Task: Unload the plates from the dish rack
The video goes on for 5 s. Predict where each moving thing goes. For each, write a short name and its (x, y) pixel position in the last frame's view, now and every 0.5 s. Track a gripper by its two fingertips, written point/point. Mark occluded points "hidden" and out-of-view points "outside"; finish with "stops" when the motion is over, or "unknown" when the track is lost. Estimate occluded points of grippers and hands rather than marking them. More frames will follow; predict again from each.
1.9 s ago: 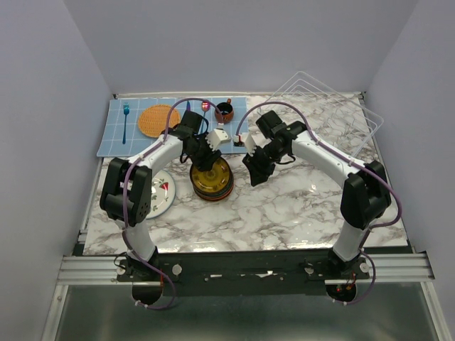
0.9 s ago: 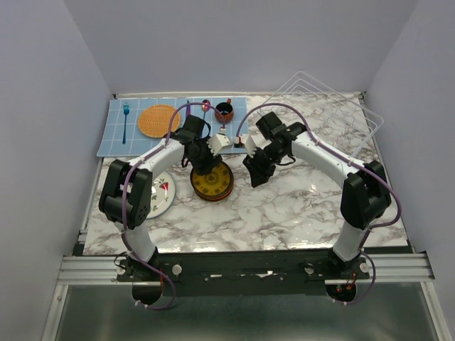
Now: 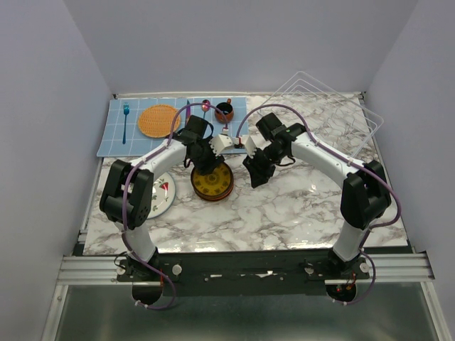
white wire dish rack: (320, 122) (320, 122) (320, 122) (320, 122) (320, 122) (320, 122) (320, 122) (322, 123) (327, 125) (331, 126) (334, 128)
robot's left gripper: (206, 161)/(212, 173) (207, 161)/(213, 173) (206, 158)/(213, 170) (204, 148)/(212, 162) (182, 127)/(202, 141) (138, 123)/(163, 126) (135, 128)/(160, 131) (136, 131)/(161, 133) (136, 131)/(160, 134) (135, 134)/(160, 137) (136, 136)/(161, 139)
robot's right gripper: (252, 187)/(254, 181) (252, 187)/(254, 182) (252, 187)/(254, 182) (253, 184)/(256, 177) (262, 158)/(274, 143) (291, 125)/(315, 114) (305, 143)/(326, 132) (307, 155)/(318, 148) (308, 156)/(308, 156) (304, 149)/(304, 149) (300, 145)/(300, 145)

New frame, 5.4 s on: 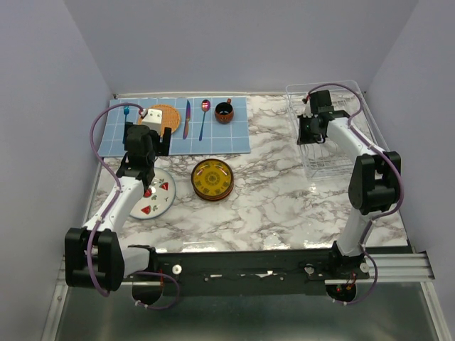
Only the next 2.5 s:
robot's left gripper: (136, 136)/(161, 139) (136, 137)/(161, 140) (135, 132)/(160, 135) (125, 124)/(153, 125) (120, 107)/(150, 108) (121, 108)/(150, 109)
robot's right gripper: (299, 143)/(299, 143) (293, 126)/(310, 128) (314, 111)/(341, 110) (324, 118)/(352, 114) (332, 108)/(362, 103) (334, 107)/(364, 103)

